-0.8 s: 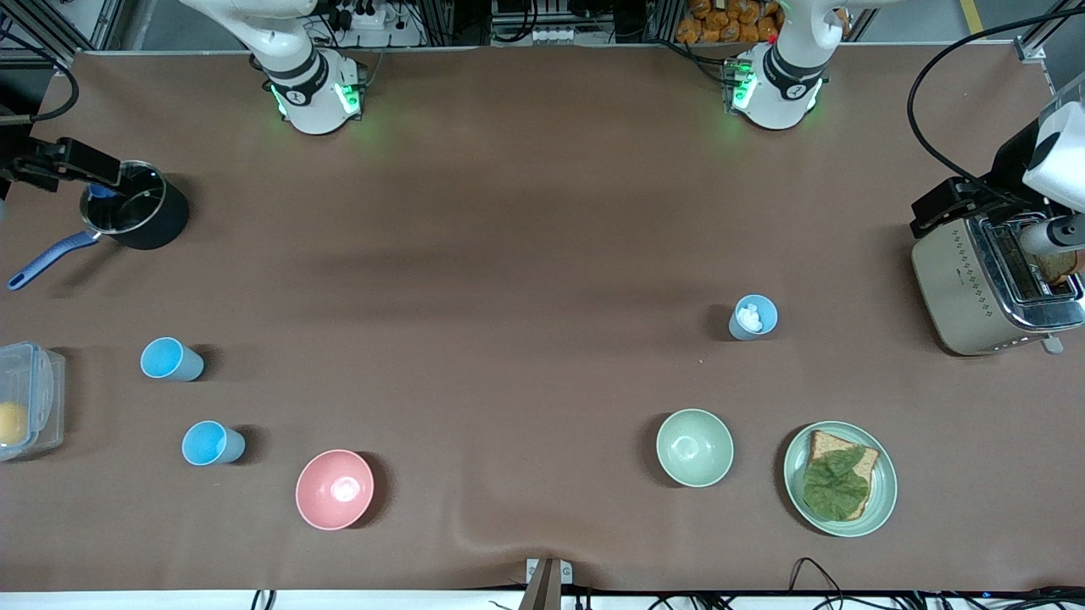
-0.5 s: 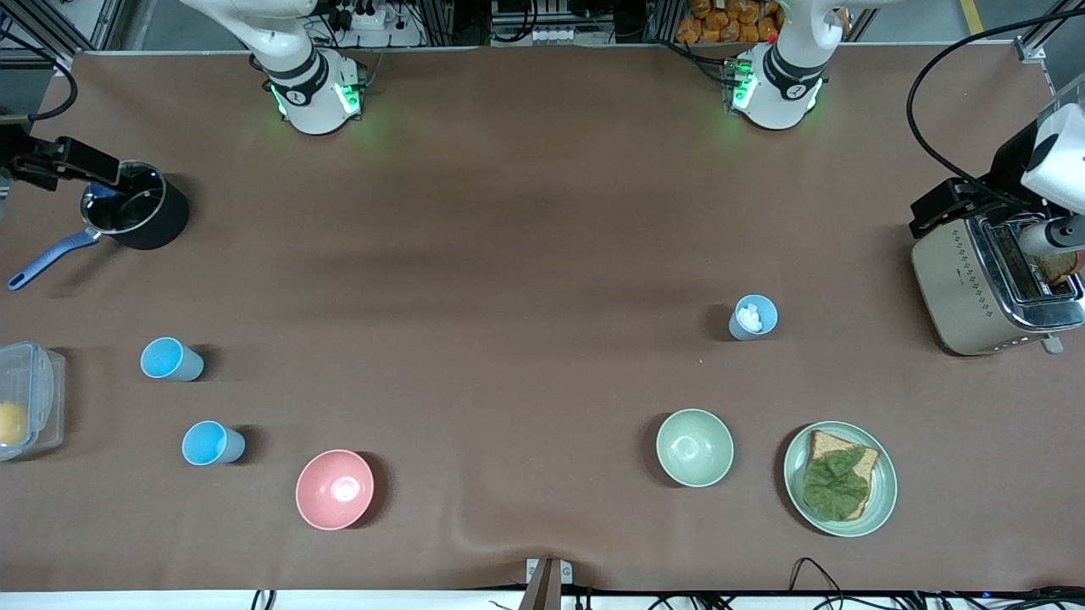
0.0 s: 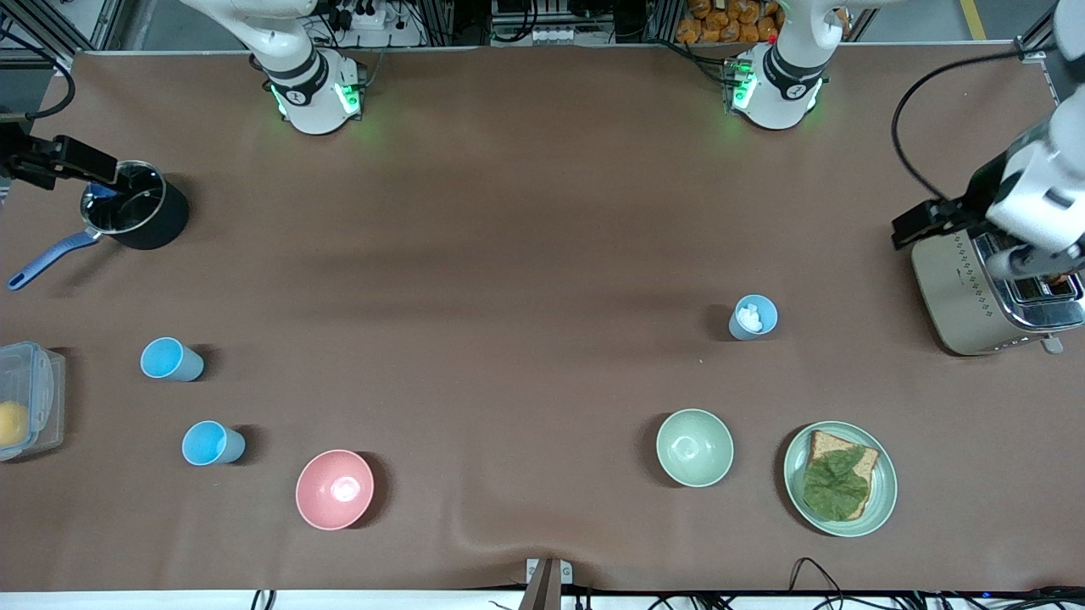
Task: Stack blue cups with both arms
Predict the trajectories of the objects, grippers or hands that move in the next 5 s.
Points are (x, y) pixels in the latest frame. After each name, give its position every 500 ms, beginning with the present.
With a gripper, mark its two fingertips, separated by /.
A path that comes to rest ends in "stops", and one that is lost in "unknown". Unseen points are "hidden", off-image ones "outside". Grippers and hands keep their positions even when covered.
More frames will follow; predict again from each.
blue cup with white contents: (753, 317) (753, 317) (753, 317) (753, 317) (715, 321) (590, 289) (513, 261) (480, 247) stops
empty blue cup: (171, 359) (171, 359) (171, 359) (171, 359) (171, 359) (175, 359) (171, 361) (166, 363) (200, 346) (263, 315) (381, 271)
robot's left gripper: (897, 246)/(965, 235) (812, 304)/(867, 298) (762, 314)/(809, 311) (758, 314)/(780, 313) (747, 325)/(749, 325) (609, 288)/(611, 288) (499, 241)/(500, 240) (494, 239)/(496, 238) (482, 246)/(506, 240) (527, 271)/(578, 255) (612, 283)/(672, 266)
robot's right gripper: (59, 184)/(126, 187) (58, 198)/(122, 204) (64, 294)/(120, 300) (123, 343)/(172, 345) (150, 361)/(196, 362) (174, 369)/(207, 368) (186, 370)/(188, 369) (180, 359)/(182, 359) (207, 350)/(209, 350) (271, 319)/(273, 319) (395, 263)/(398, 263)

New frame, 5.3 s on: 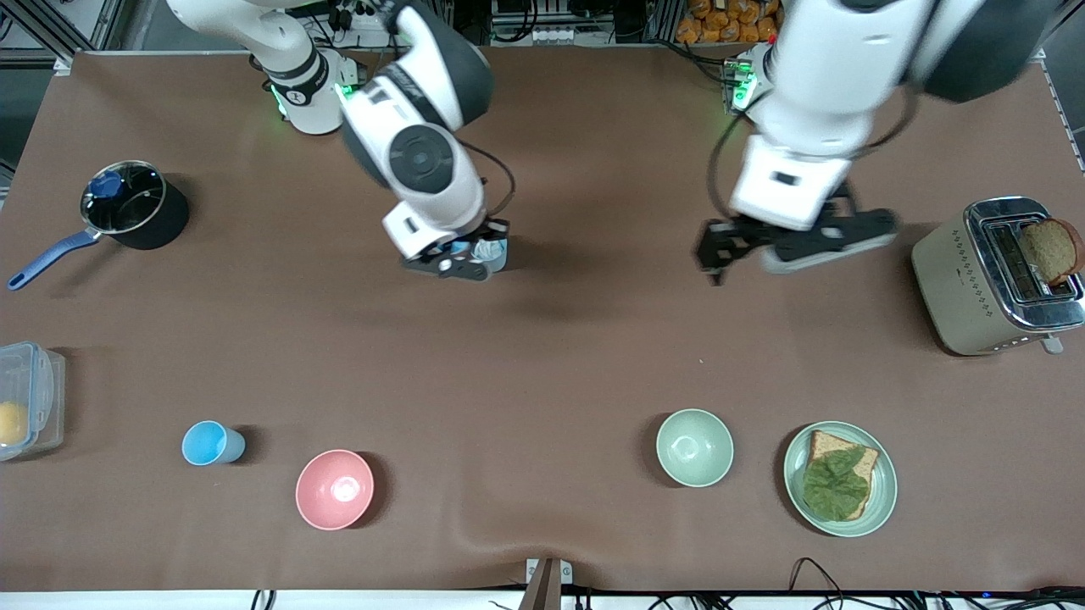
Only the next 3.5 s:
robot's left gripper: (714, 282)/(780, 263) (841, 267)/(914, 250) (883, 258)/(955, 245) (891, 253)/(963, 244) (894, 245)/(966, 236) (890, 238)/(962, 230) (891, 223)/(965, 217) (899, 218)/(974, 215)
robot's right gripper: (471, 236)/(473, 236) (489, 234)/(492, 234) (500, 230)/(502, 231) (499, 231)/(511, 234) (450, 237)/(496, 247) (292, 270)/(345, 269) (135, 239)/(195, 227) (88, 214)/(155, 206)

